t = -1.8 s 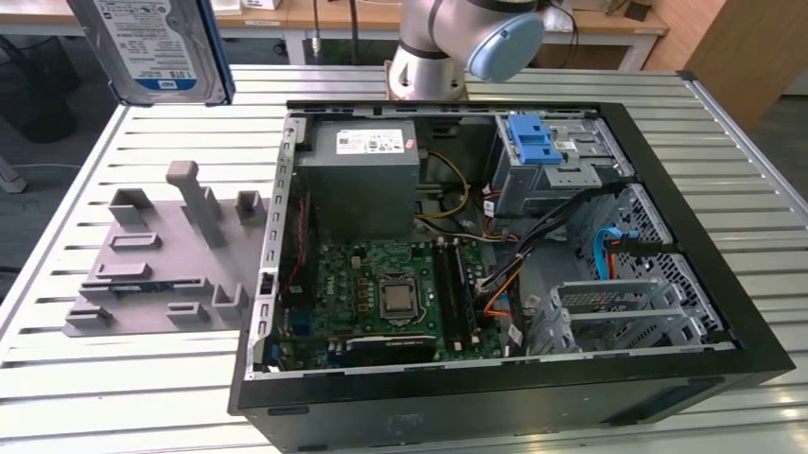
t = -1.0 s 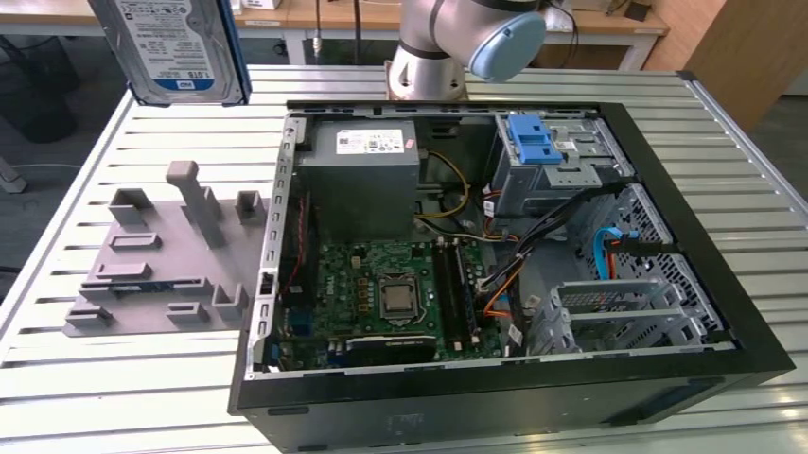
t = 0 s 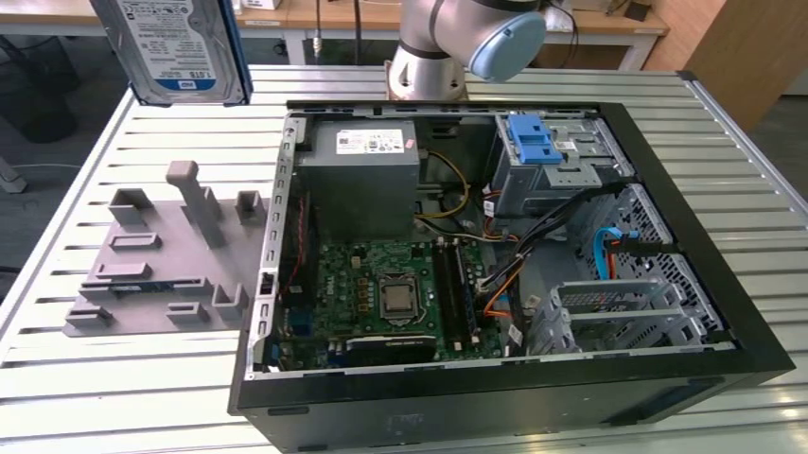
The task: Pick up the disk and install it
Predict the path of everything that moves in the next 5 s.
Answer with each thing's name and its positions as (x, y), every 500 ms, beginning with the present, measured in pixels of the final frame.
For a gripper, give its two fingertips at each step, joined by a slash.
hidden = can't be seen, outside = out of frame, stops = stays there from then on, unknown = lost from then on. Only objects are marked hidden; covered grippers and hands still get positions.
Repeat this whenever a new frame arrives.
hard disk in blue caddy: (167, 29) (171, 29) (174, 29) (178, 29) (182, 29) (186, 29) (190, 29) (196, 29) (201, 29) (208, 30) (210, 37)

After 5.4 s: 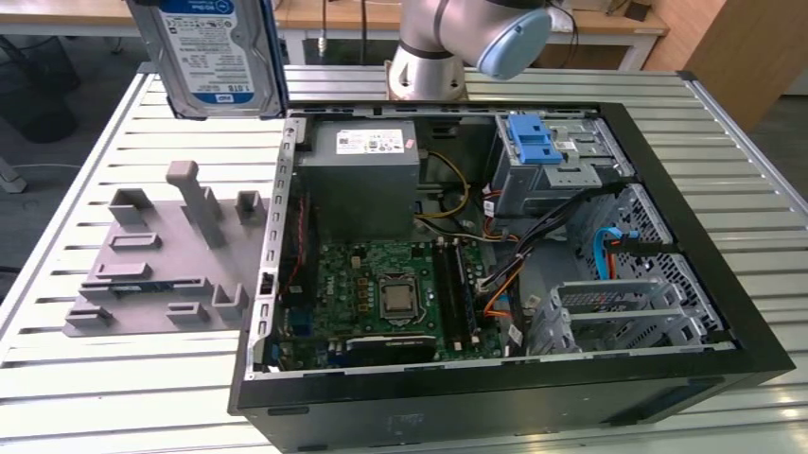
hard disk in blue caddy: (210, 44) (223, 47) (237, 49) (251, 52) (265, 54) (278, 55) (292, 57) (305, 60) (316, 63) (336, 68) (356, 73)
gripper: outside/(156, 8) outside/(165, 15) (202, 2)/(195, 17) (221, 3)/(214, 19) (229, 4)/(222, 20) (239, 5)/(233, 20) (253, 6)/(248, 21) (271, 7)/(267, 22) (279, 12)/(275, 28) (280, 22)/(277, 39) (296, 29)/(293, 46)

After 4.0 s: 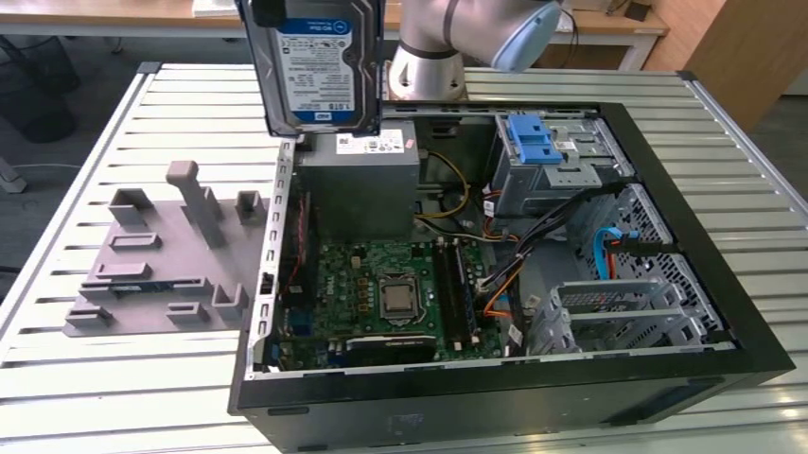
hard disk in blue caddy: (316, 63) (336, 68) (356, 73) (376, 78) (396, 83) (416, 85) (440, 87) (455, 88) stops
gripper: (279, 12)/(275, 28) (280, 22)/(277, 39) (296, 29)/(293, 46) (324, 32)/(323, 49) (353, 35)/(353, 52) (381, 37)/(382, 54) (408, 39)/(411, 56) (420, 40)/(424, 57) stops

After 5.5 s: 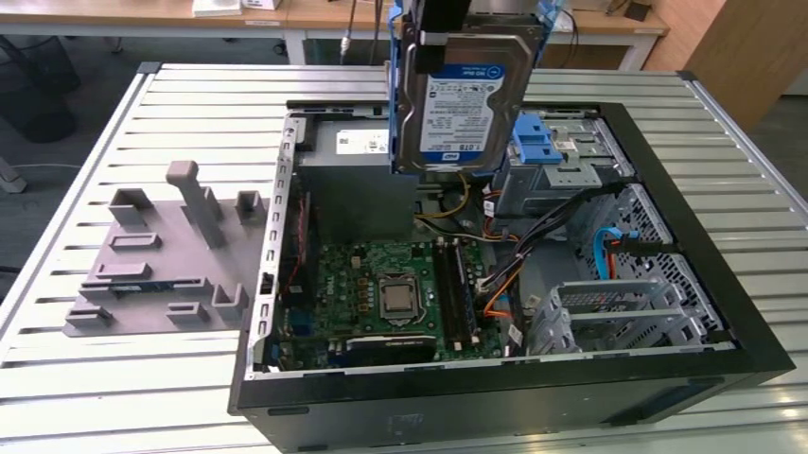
hard disk in blue caddy: (461, 101) (466, 115) (470, 127) (474, 134) (476, 137) (482, 151) (502, 160) (518, 168) (530, 182) (539, 199) (561, 206)
gripper: (424, 52)/(428, 70) (427, 65)/(431, 85) (430, 80)/(435, 102) (433, 86)/(437, 108) (433, 88)/(438, 112) (438, 104)/(443, 129) (456, 113)/(462, 139) (478, 120)/(486, 146) (486, 140)/(494, 167) (496, 155)/(505, 184) (524, 160)/(534, 189)

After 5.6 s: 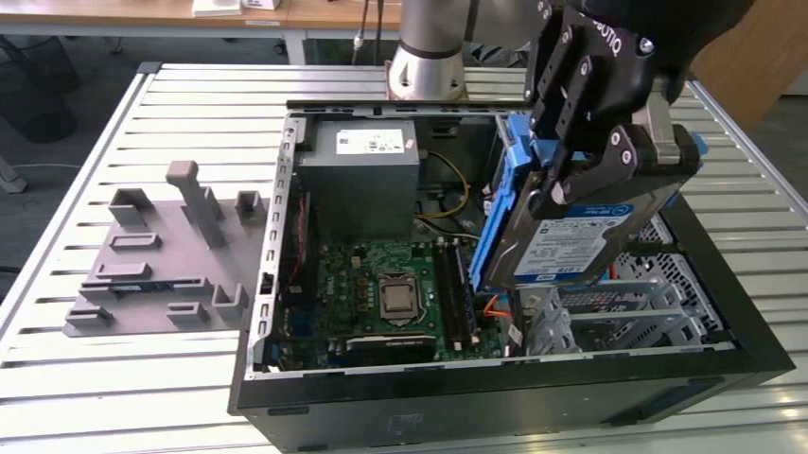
hard disk in blue caddy: (578, 223) (587, 226) (597, 229) (610, 232) (624, 234) (637, 235) (651, 236) (665, 237) (675, 239) (678, 242) (676, 247)
gripper: (535, 178)/(546, 209) (541, 183)/(552, 214) (557, 185)/(569, 216) (579, 185)/(592, 216) (588, 192)/(601, 223) (608, 194)/(623, 225) (626, 194)/(642, 225) (636, 195)/(652, 225) (646, 197)/(663, 227) (649, 201)/(665, 232) (646, 204)/(663, 235)

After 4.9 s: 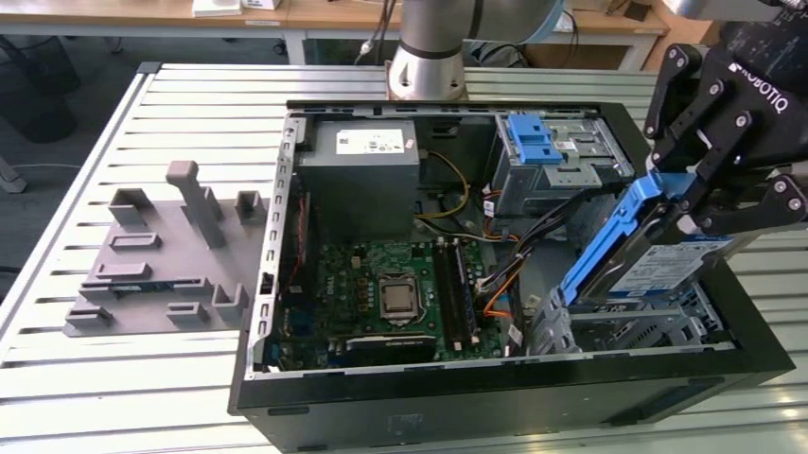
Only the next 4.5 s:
hard disk in blue caddy: (677, 246) (674, 249) (671, 253) (665, 259) (661, 264) (659, 266) (655, 270) (647, 278) (625, 300) (603, 322)
gripper: (647, 204)/(663, 234) (645, 207)/(660, 237) (641, 211)/(657, 241) (636, 218)/(651, 248) (631, 226)/(645, 255) (630, 226)/(645, 256) (629, 229)/(643, 258) (624, 236)/(637, 265) (621, 238)/(635, 268) (617, 239)/(633, 276)

